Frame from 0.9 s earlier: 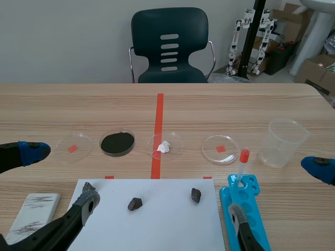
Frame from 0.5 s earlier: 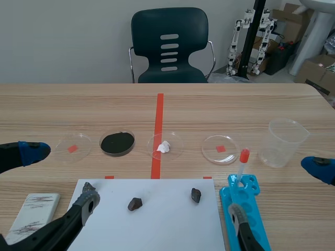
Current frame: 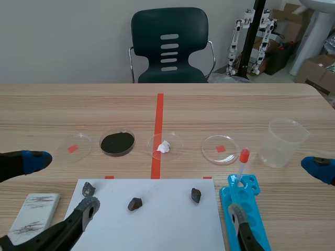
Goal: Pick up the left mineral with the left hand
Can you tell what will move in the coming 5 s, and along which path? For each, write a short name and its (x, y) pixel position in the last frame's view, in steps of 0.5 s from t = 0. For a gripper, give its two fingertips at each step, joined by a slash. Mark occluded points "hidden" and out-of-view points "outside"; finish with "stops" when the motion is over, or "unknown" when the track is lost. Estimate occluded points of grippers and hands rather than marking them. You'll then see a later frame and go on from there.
dark gray mineral rock: (88, 190) (88, 190) (88, 190) (88, 190) (88, 190) (88, 190) (88, 190) (85, 190) hidden hidden (82, 162)
robot's left gripper: (49, 165)/(88, 202) (24, 178)/(70, 180) (49, 184)/(89, 179) (68, 183)/(106, 179) (69, 188)/(105, 183) (77, 187)/(104, 185) (79, 190)/(94, 189) (83, 187)/(90, 187) (85, 174)/(92, 174) (85, 145)/(92, 146) (84, 160)/(92, 164)

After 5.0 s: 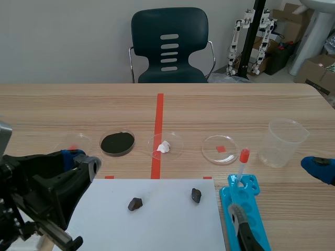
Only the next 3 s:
dark gray mineral rock: (82, 162) (81, 178) (80, 184) stops
robot's left gripper: (84, 160)/(92, 164) (83, 184)/(91, 190) stops

